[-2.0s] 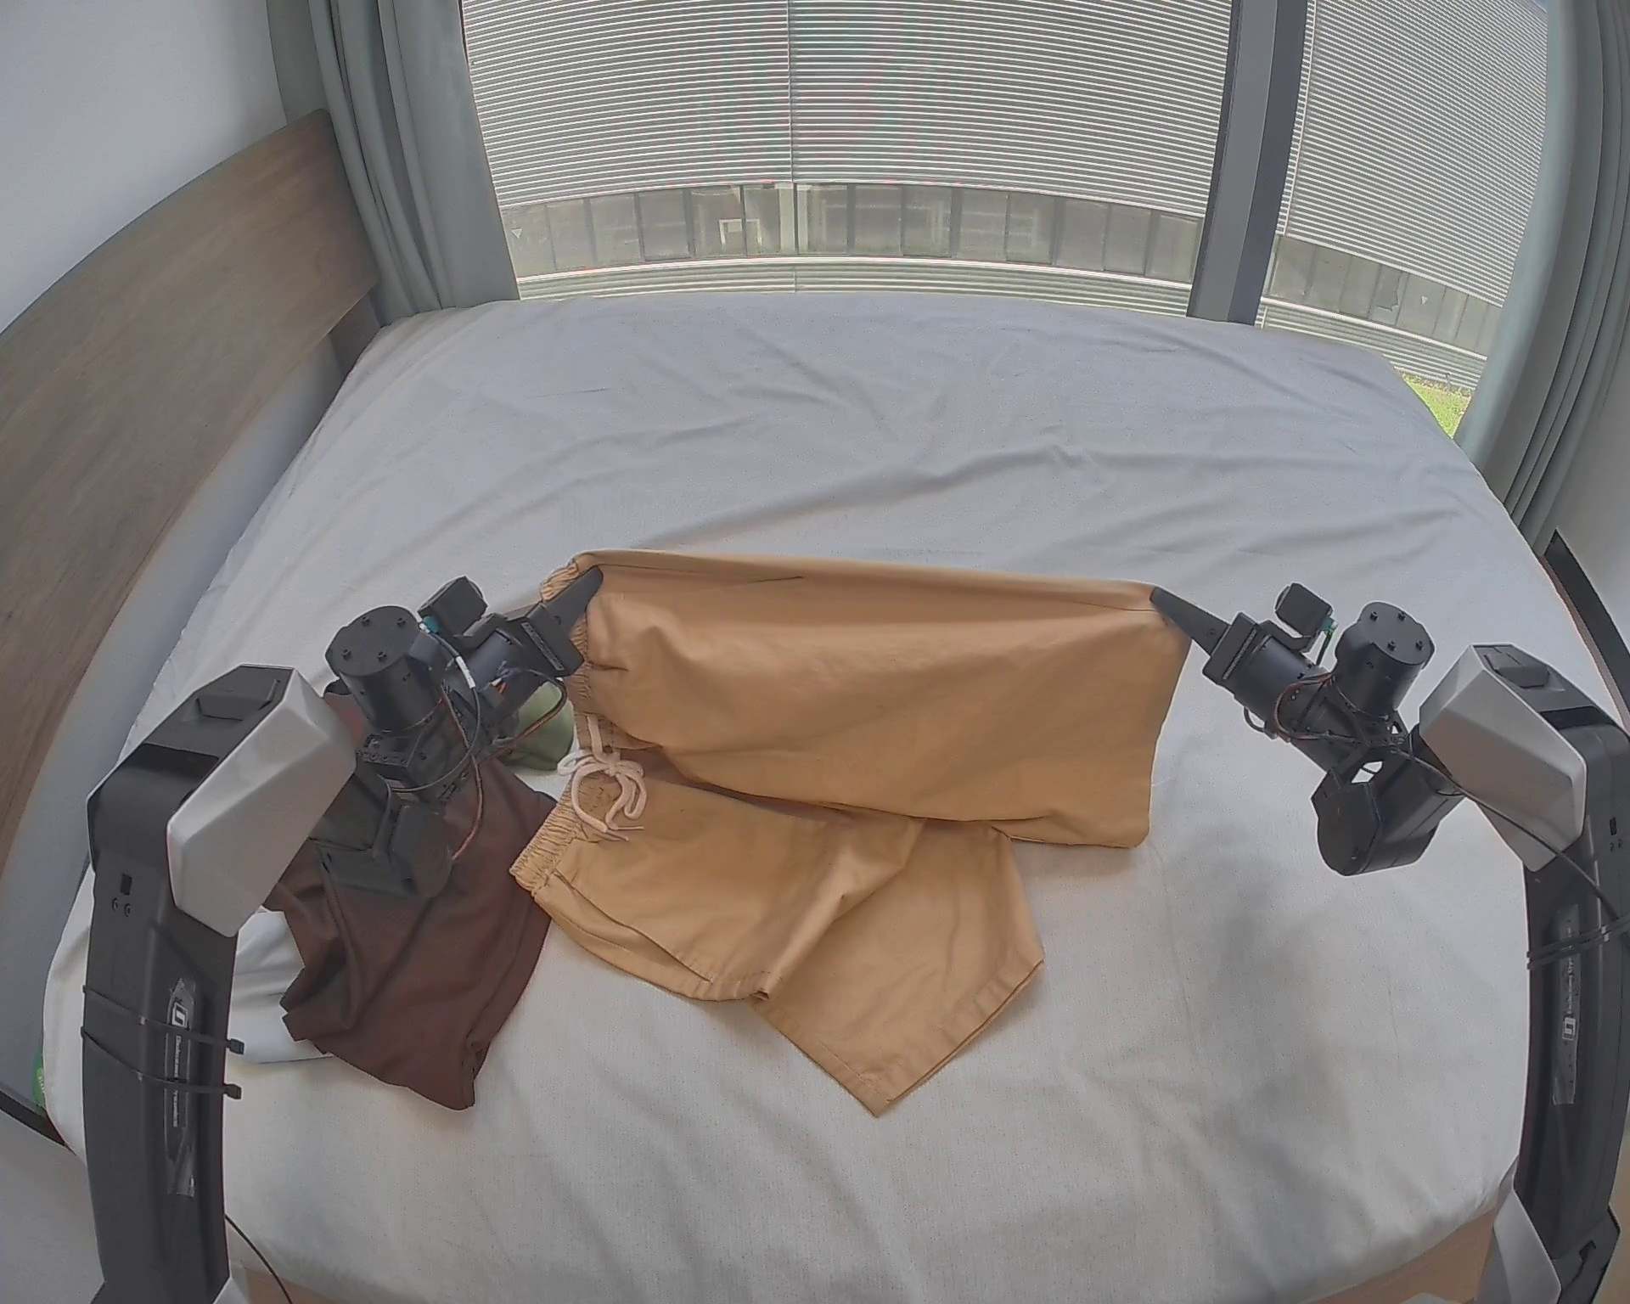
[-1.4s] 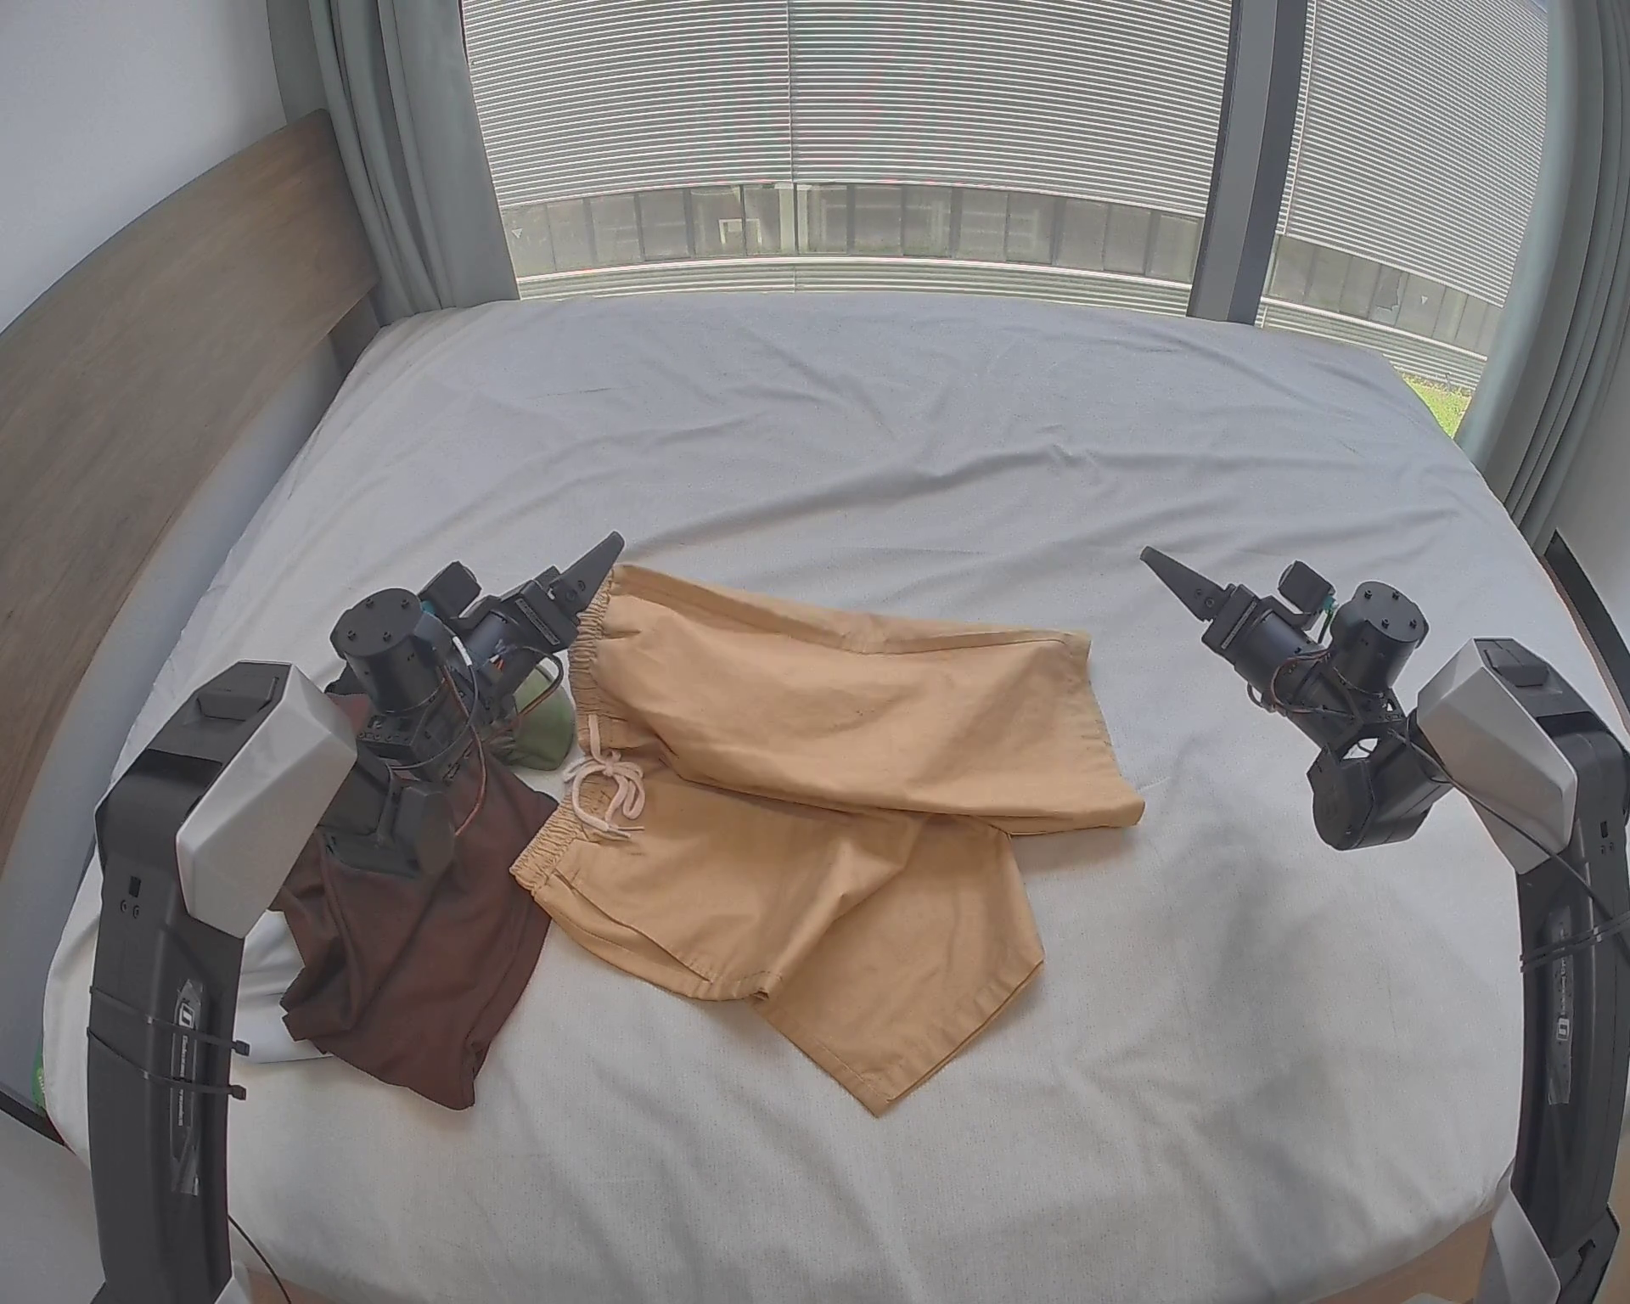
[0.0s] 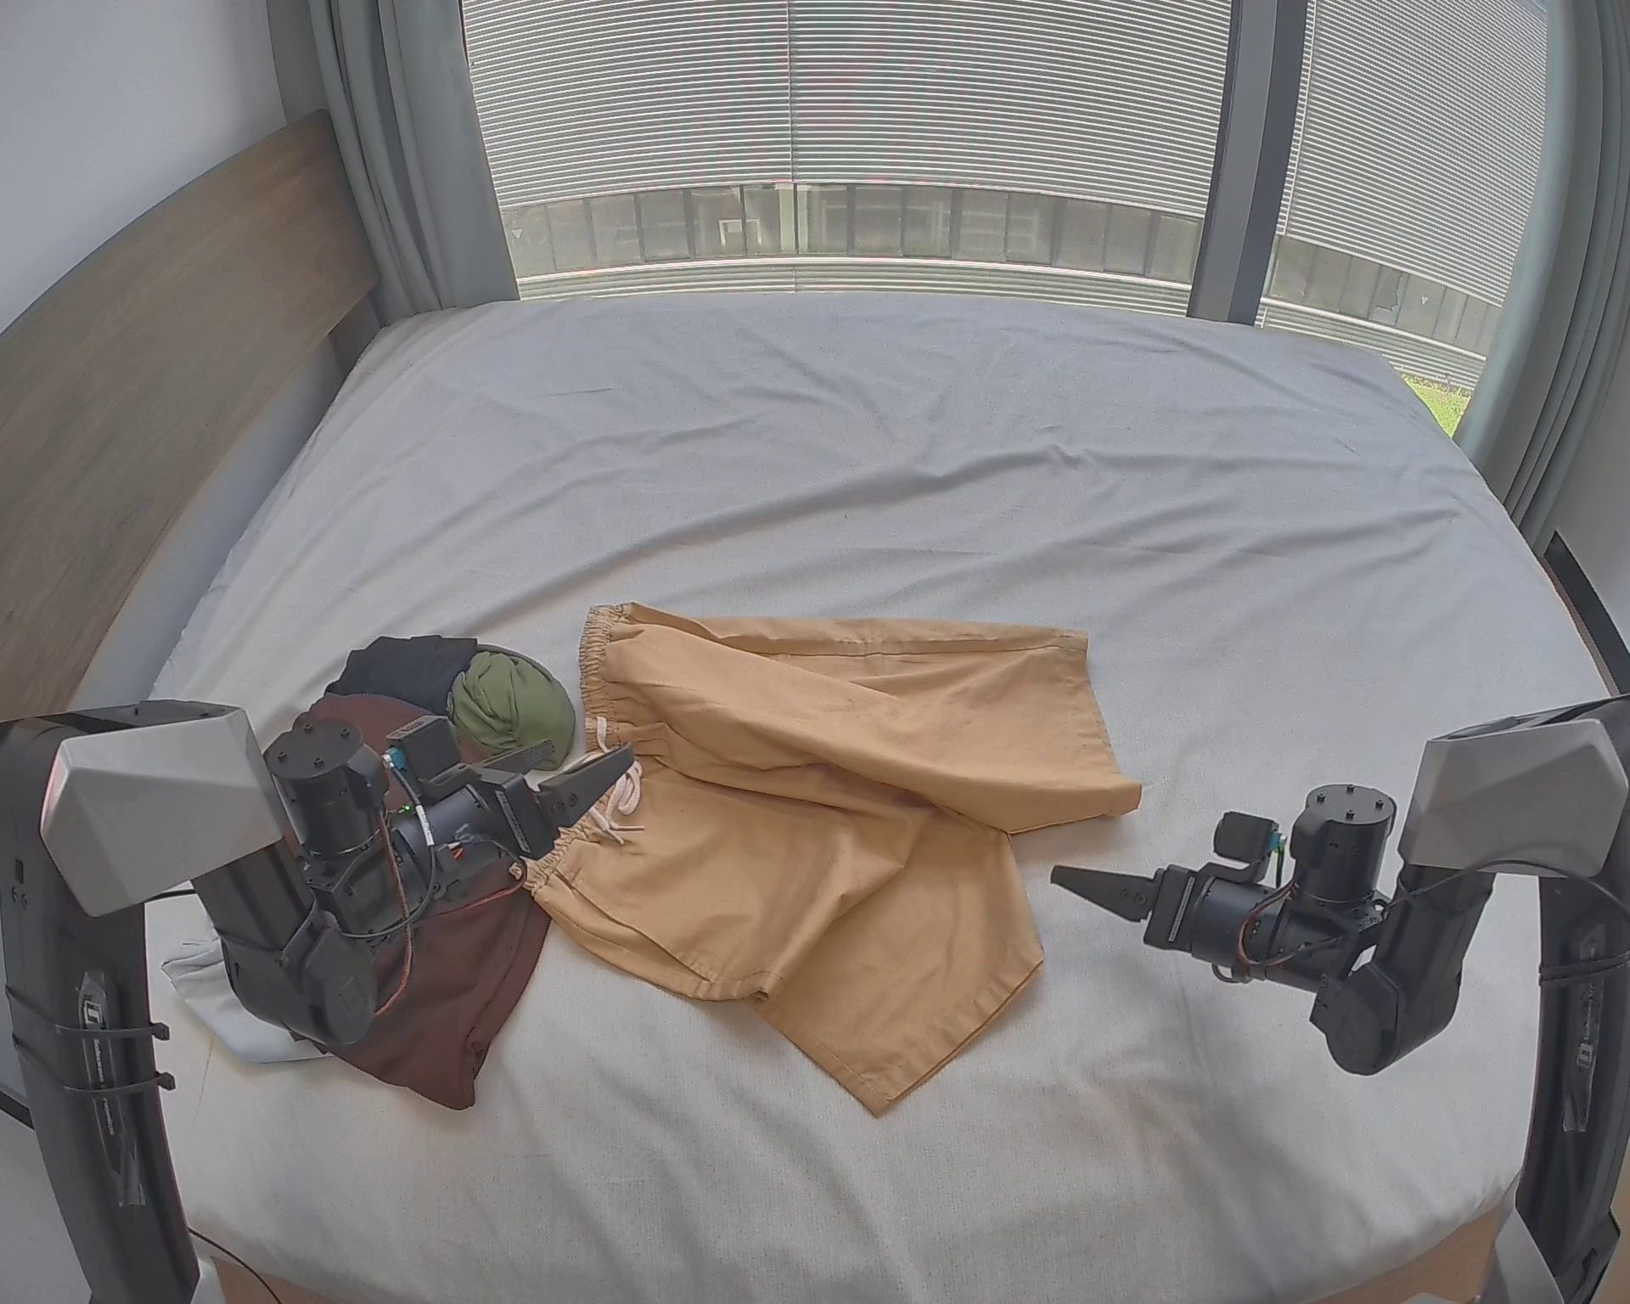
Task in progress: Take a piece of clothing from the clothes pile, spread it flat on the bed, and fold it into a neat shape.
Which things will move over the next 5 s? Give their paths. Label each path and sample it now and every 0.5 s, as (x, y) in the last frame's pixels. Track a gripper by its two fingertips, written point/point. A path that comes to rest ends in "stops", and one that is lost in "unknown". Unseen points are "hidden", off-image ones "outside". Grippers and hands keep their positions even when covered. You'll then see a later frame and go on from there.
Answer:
robot's right gripper: (1061, 864)/(1116, 876) (1019, 921)/(1077, 929) (1000, 930)/(1061, 936) (1028, 941)/(1032, 941) (1093, 887)/(1097, 887) (1086, 901)/(1093, 901) (1049, 900)/(1107, 923) (1043, 850)/(1098, 886) (1067, 840)/(1102, 867) (1119, 816)/(1122, 819) (1131, 795)/(1134, 798)

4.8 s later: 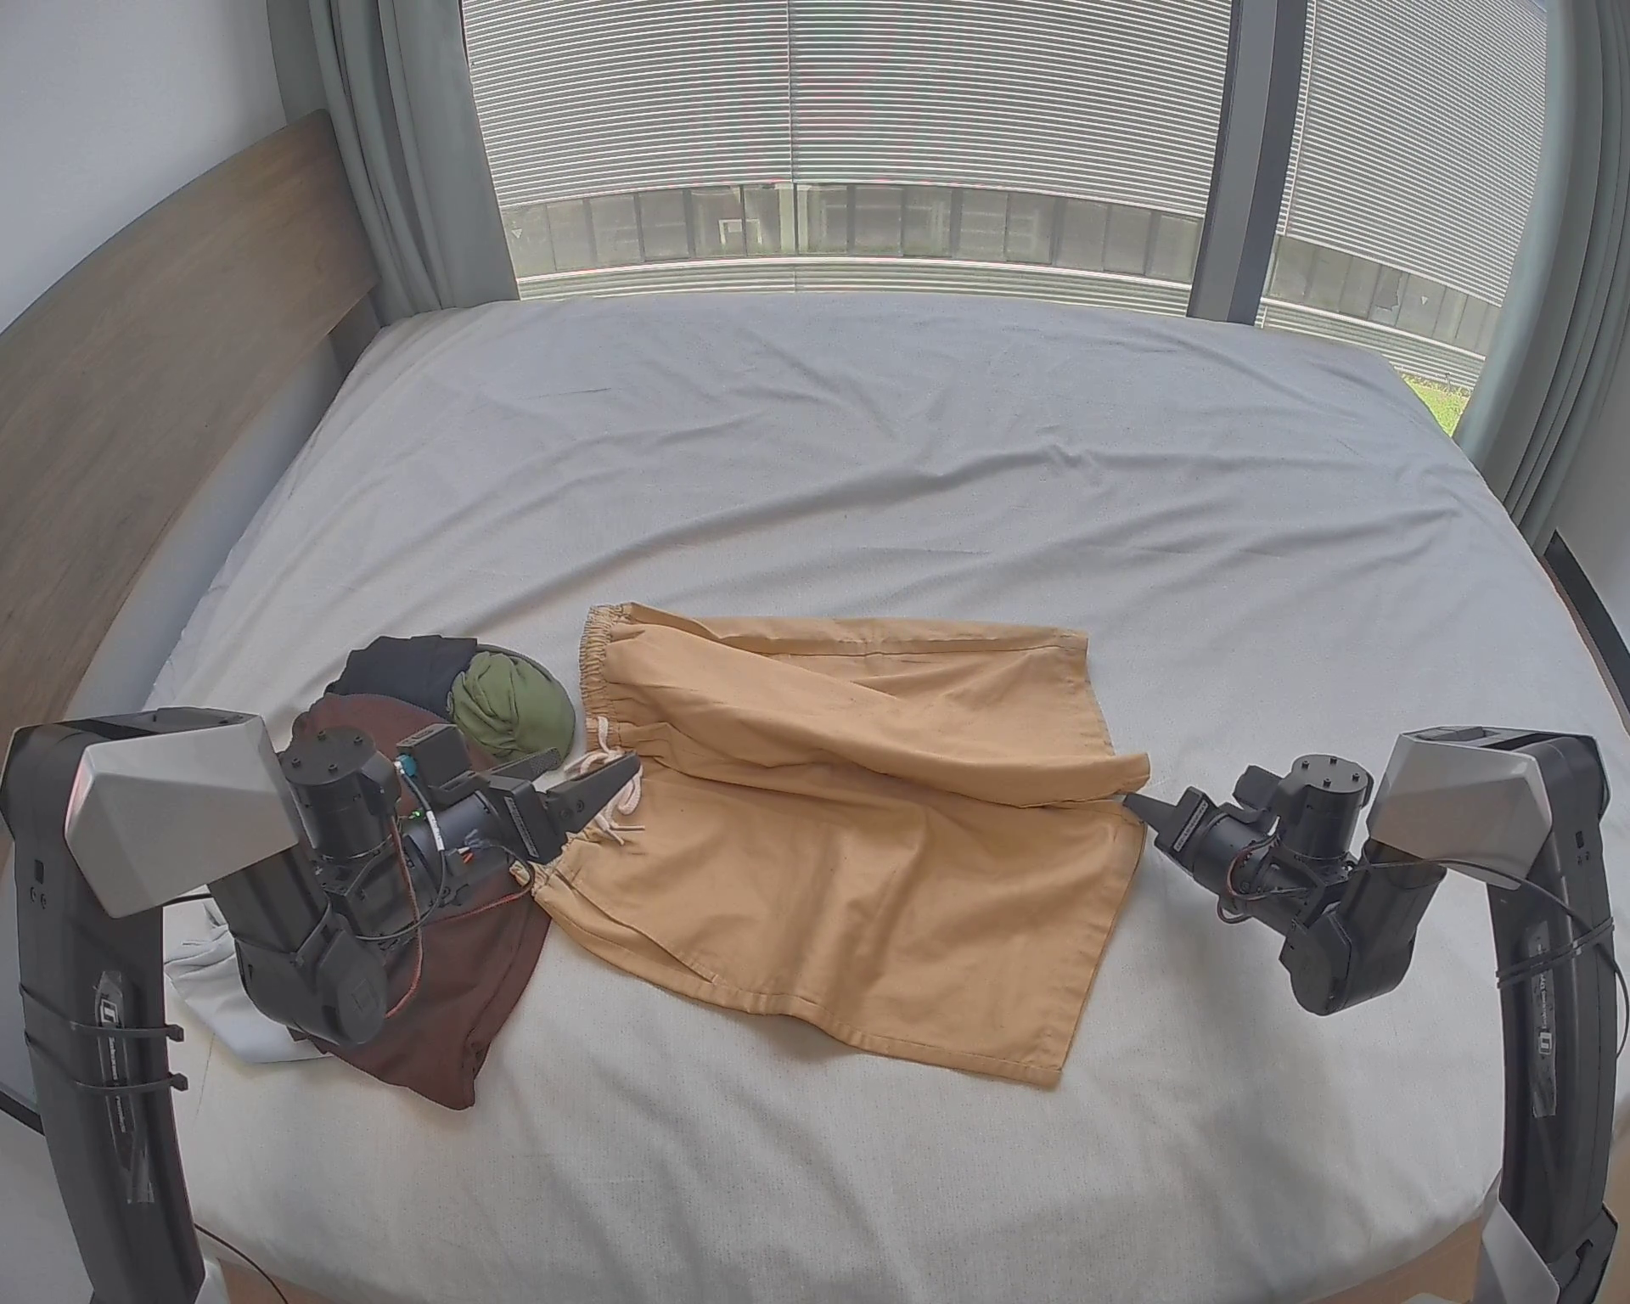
robot's left gripper: (555, 751)/(631, 758) (532, 749)/(606, 752) (509, 819)/(580, 810) (496, 863)/(566, 845) (504, 867)/(572, 846) (513, 865)/(579, 842) (542, 857)/(552, 853) stops
robot's right gripper: (1133, 794)/(1136, 797) (1119, 775)/(1154, 805) (1115, 707)/(1164, 750) (1105, 699)/(1156, 739) (1107, 696)/(1158, 736) (1108, 696)/(1158, 735) (1107, 695)/(1157, 733) (1044, 876)/(1114, 892) (1029, 1009)/(1109, 1022) (1007, 1018)/(1089, 1033) (991, 1025)/(1074, 1039)

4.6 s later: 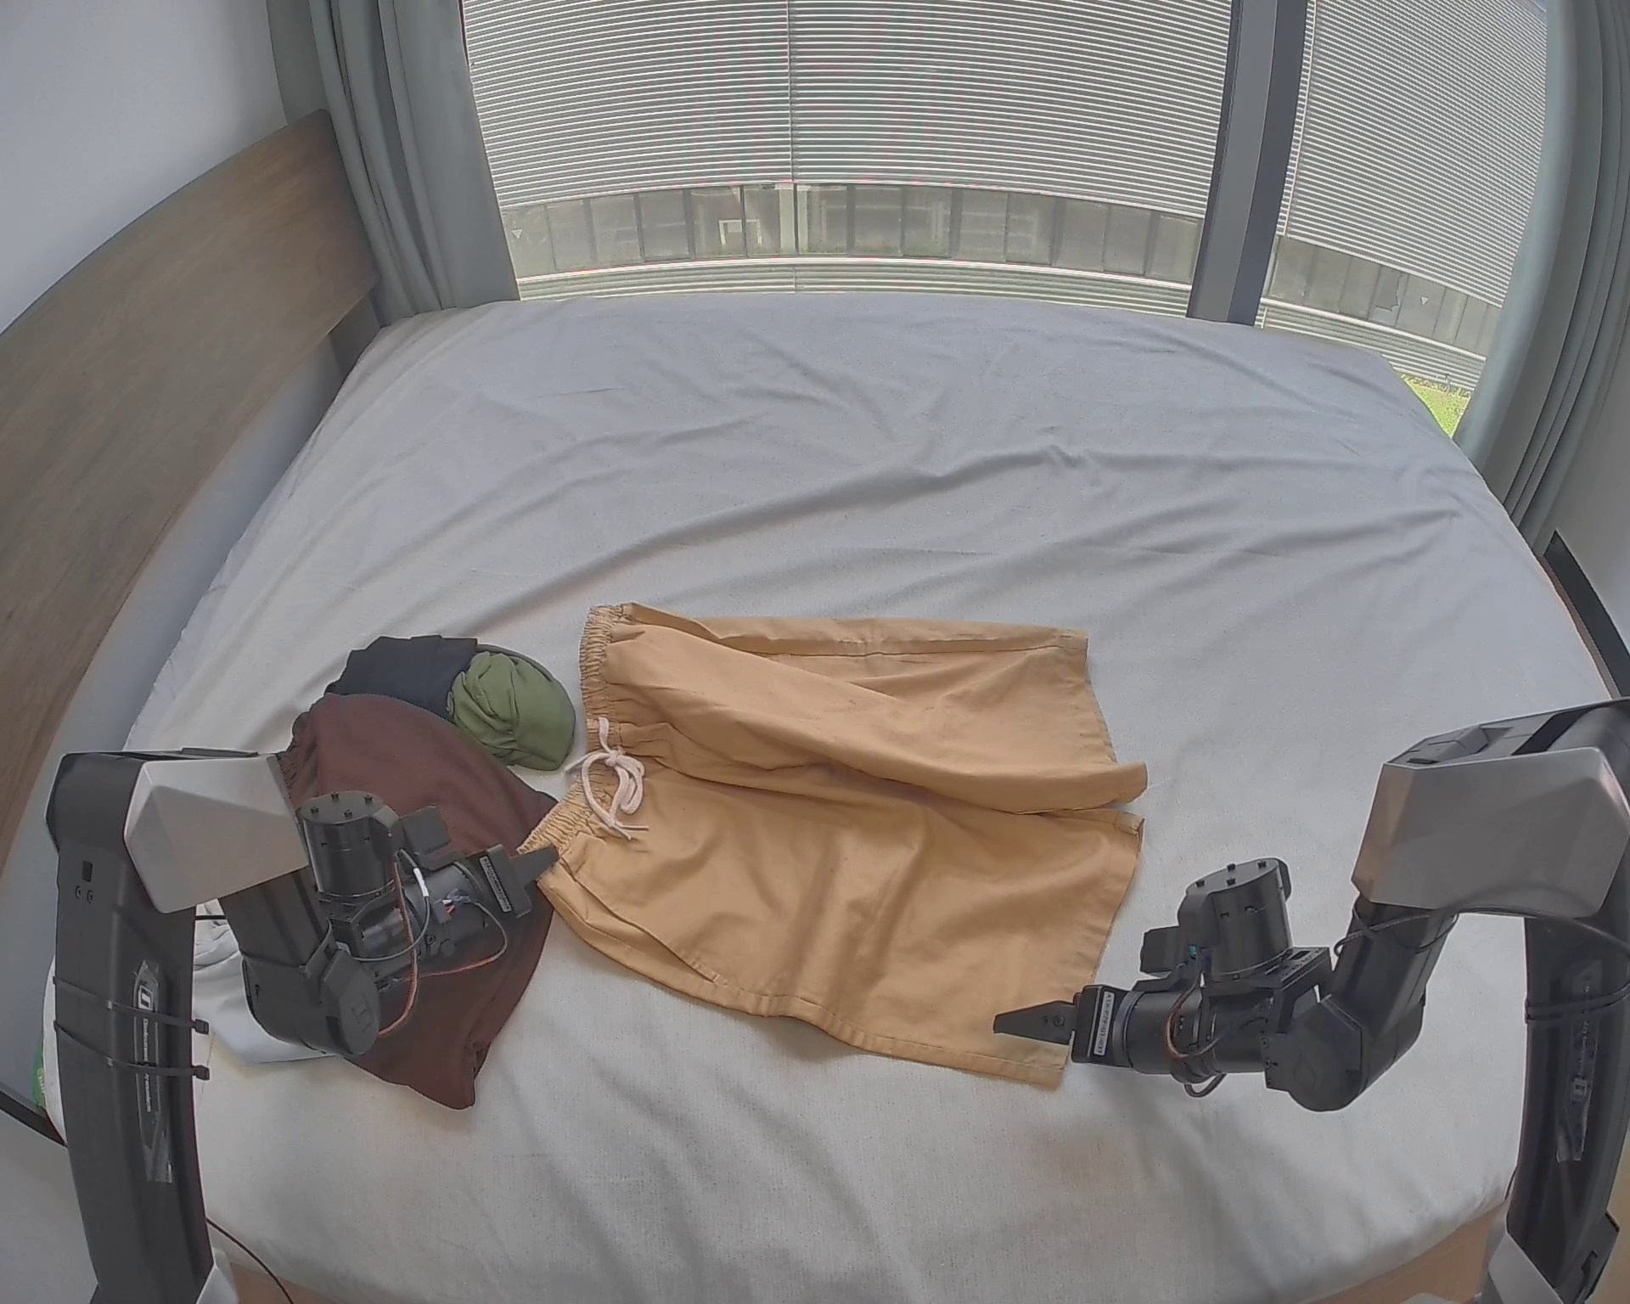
tan drawstring shorts: (858, 825) (858, 825) (858, 825) (856, 825) (863, 835) (863, 846) (868, 864) (873, 883) (876, 897) (879, 911) (880, 912)
robot's left gripper: (548, 852)/(553, 850) (546, 848)/(552, 846) (546, 849)/(552, 847) (546, 852)/(552, 850) (549, 874)/(555, 873) (562, 930)/(568, 928) (551, 986)/(557, 986) (543, 1014)/(550, 1014) (546, 1016)/(552, 1016) (540, 1060)/(547, 1061) (537, 1072)/(544, 1073)
robot's right gripper: (1001, 1016)/(1084, 1032) (989, 1031)/(1073, 1044) (976, 1038)/(1060, 1057) (1025, 1043)/(1029, 1044) (1089, 1053)/(1093, 1054) (1129, 1028)/(1134, 1029) (1156, 1053)/(1160, 1053) (1167, 1073)/(1171, 1073) (1174, 1094)/(1178, 1094) (1183, 1112)/(1188, 1112) (1186, 1108)/(1190, 1107)

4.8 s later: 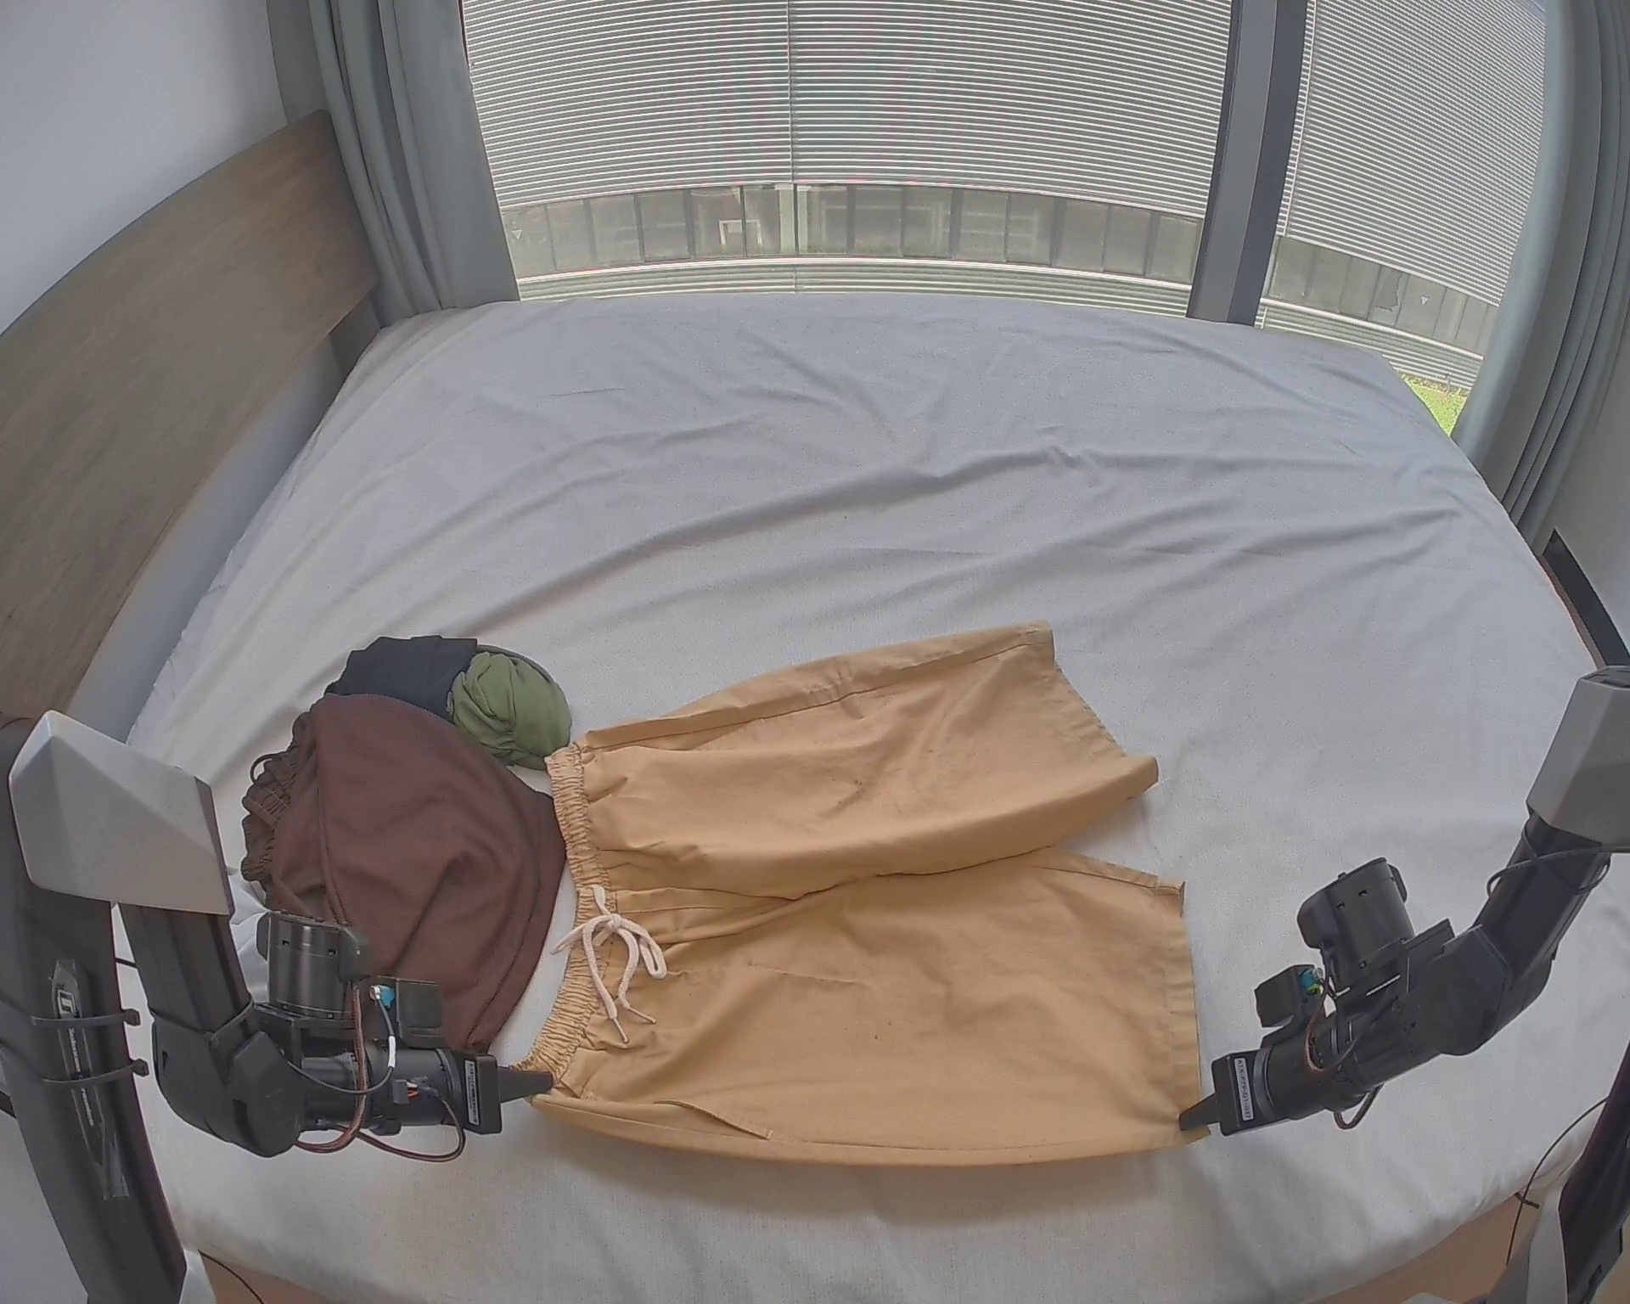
tan drawstring shorts: (881, 919) (878, 900) (874, 881) (872, 861) (875, 835) (879, 810) (878, 791) (876, 778) (873, 767) (868, 758) (865, 756)
robot's left gripper: (537, 1076)/(544, 1078) (544, 1008)/(550, 1009) (566, 955)/(572, 956) (562, 917)/(568, 917) (560, 876)/(566, 875) (547, 828)/(553, 826) (544, 802)/(550, 800) (535, 771)/(540, 769) (531, 758)/(537, 755) (527, 749)/(533, 746) (533, 745)/(539, 742)
robot's right gripper: (1186, 1114)/(1190, 1113) (1181, 1081)/(1185, 1081) (1180, 1000)/(1184, 1000) (1176, 948)/(1180, 948) (1168, 868)/(1172, 869) (1165, 795)/(1168, 796) (1173, 708)/(1176, 710) (1156, 658)/(1159, 660) (1143, 606)/(1146, 609) (1129, 572)/(1133, 574) (1115, 572)/(1118, 575)

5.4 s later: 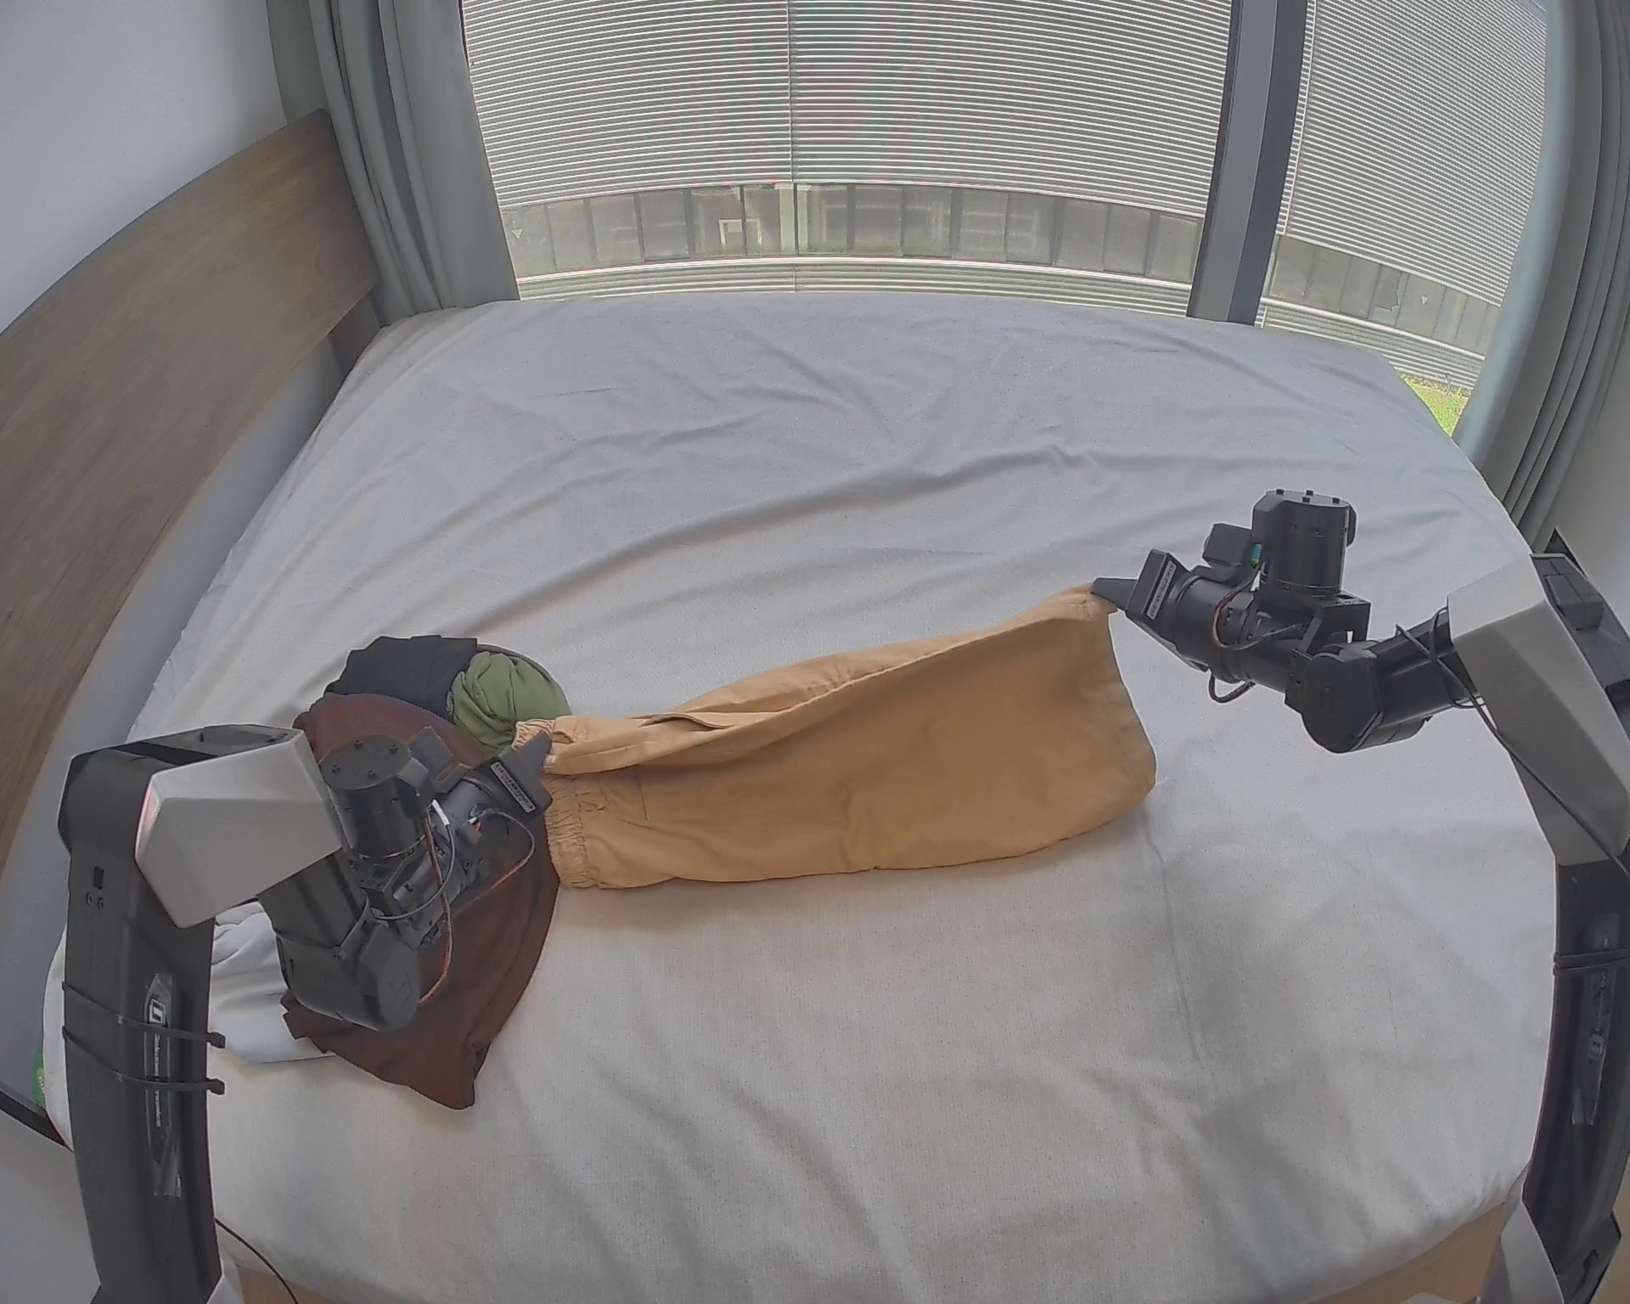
robot's left gripper: (533, 740)/(539, 737) (533, 740)/(539, 737) (493, 736)/(559, 696) (467, 716)/(535, 670) (474, 690)/(542, 642) (491, 687)/(565, 646) (489, 723)/(572, 696) stops
robot's right gripper: (1098, 582)/(1102, 585) (1093, 596)/(1096, 599) (1065, 570)/(1117, 605) (1055, 582)/(1120, 625) (1065, 623)/(1133, 666) (1073, 644)/(1129, 687) (1050, 754)/(1104, 789) (1020, 808)/(1079, 843) (994, 795)/(1058, 833) (964, 777)/(1029, 820) (941, 760)/(1000, 812)

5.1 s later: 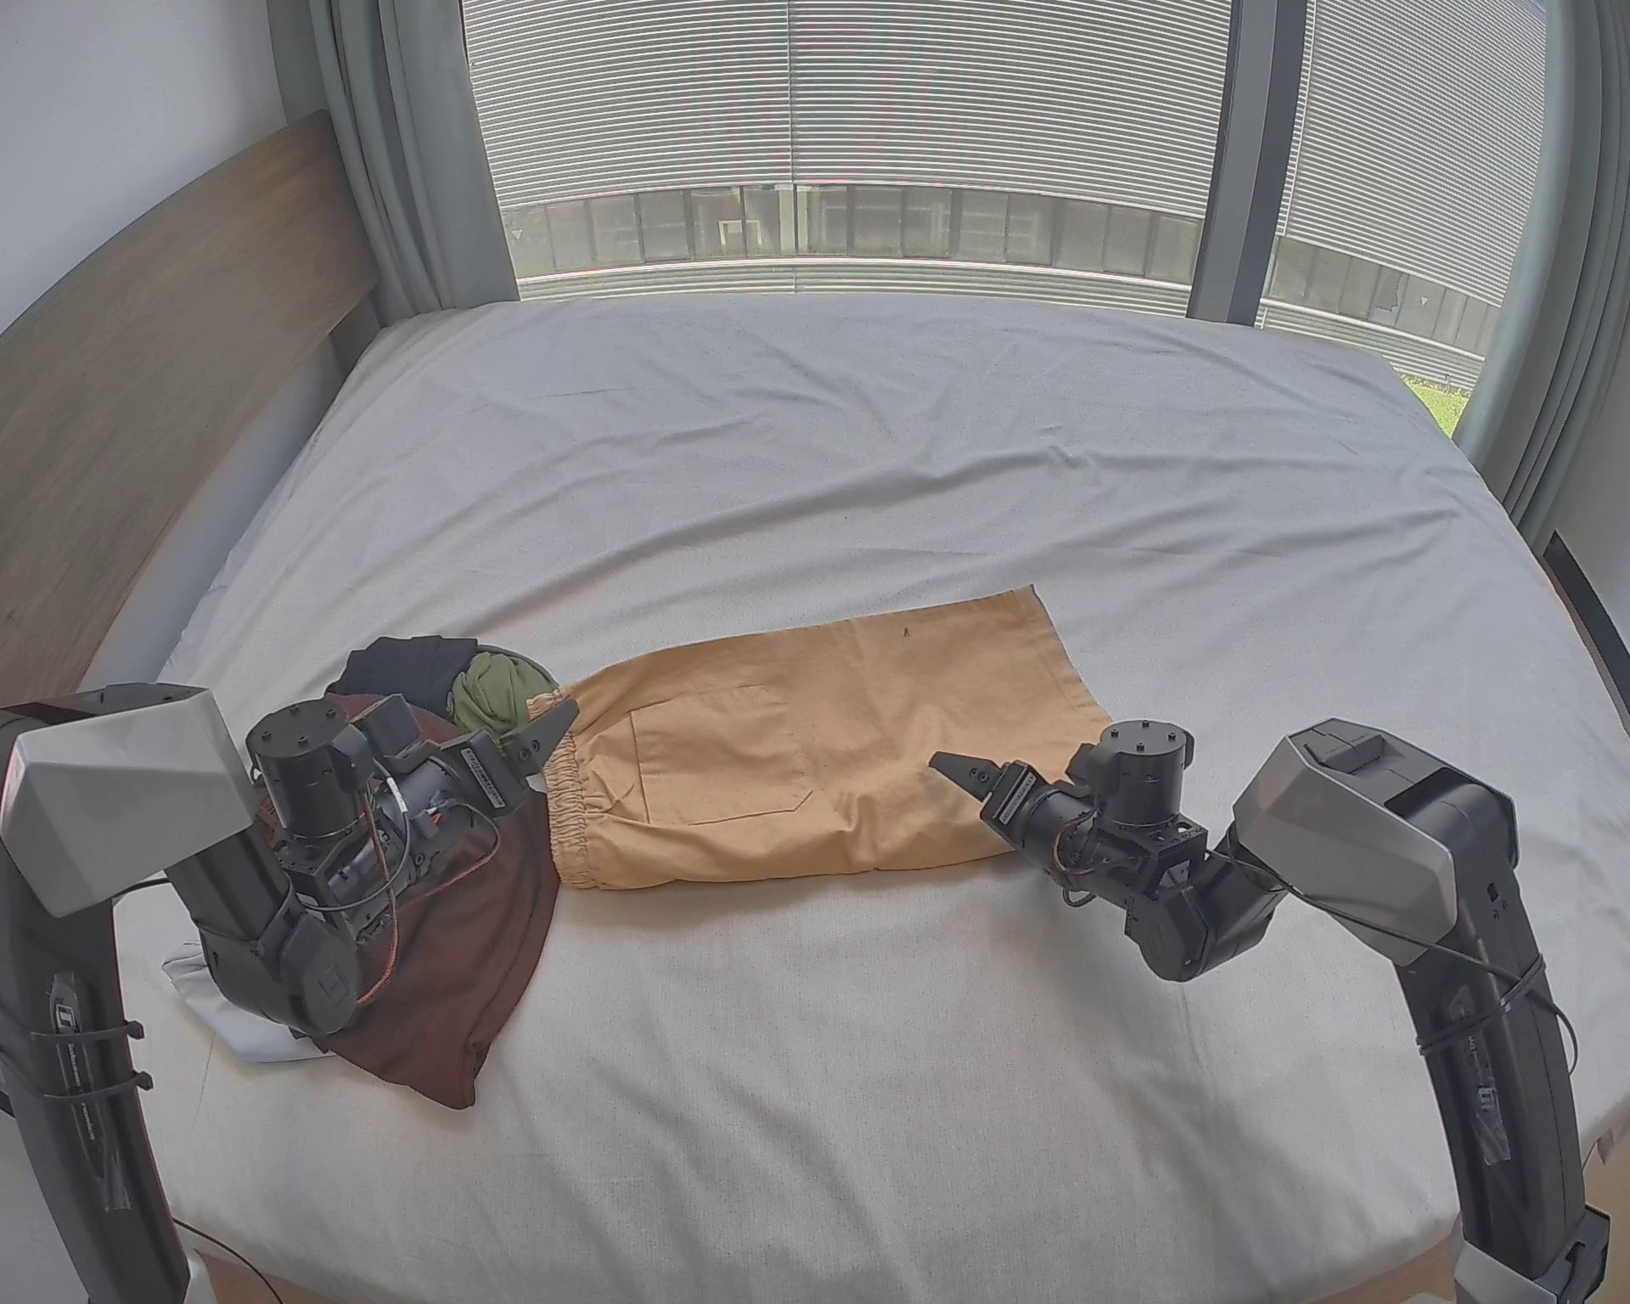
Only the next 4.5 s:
tan drawstring shorts: (846, 749) (846, 749) (865, 777) (907, 838) (941, 892) (950, 912) stops
robot's left gripper: (489, 731)/(570, 704) (489, 731)/(570, 704) (490, 735)/(571, 708) (487, 738)/(568, 710) (488, 739)/(568, 711) (517, 774)/(590, 736) (549, 812)/(621, 769) (573, 848)/(647, 810) (606, 901)/(679, 869) (641, 922)/(710, 885)
robot's right gripper: (940, 759)/(999, 811) (963, 796)/(978, 810) (980, 830)/(984, 833) (1045, 913)/(1049, 915) (1086, 988)/(1090, 990) (1044, 1020)/(1126, 1048) (990, 1068)/(1082, 1078) (959, 977)/(1042, 998) (975, 948)/(1050, 978) (983, 941)/(1057, 973)

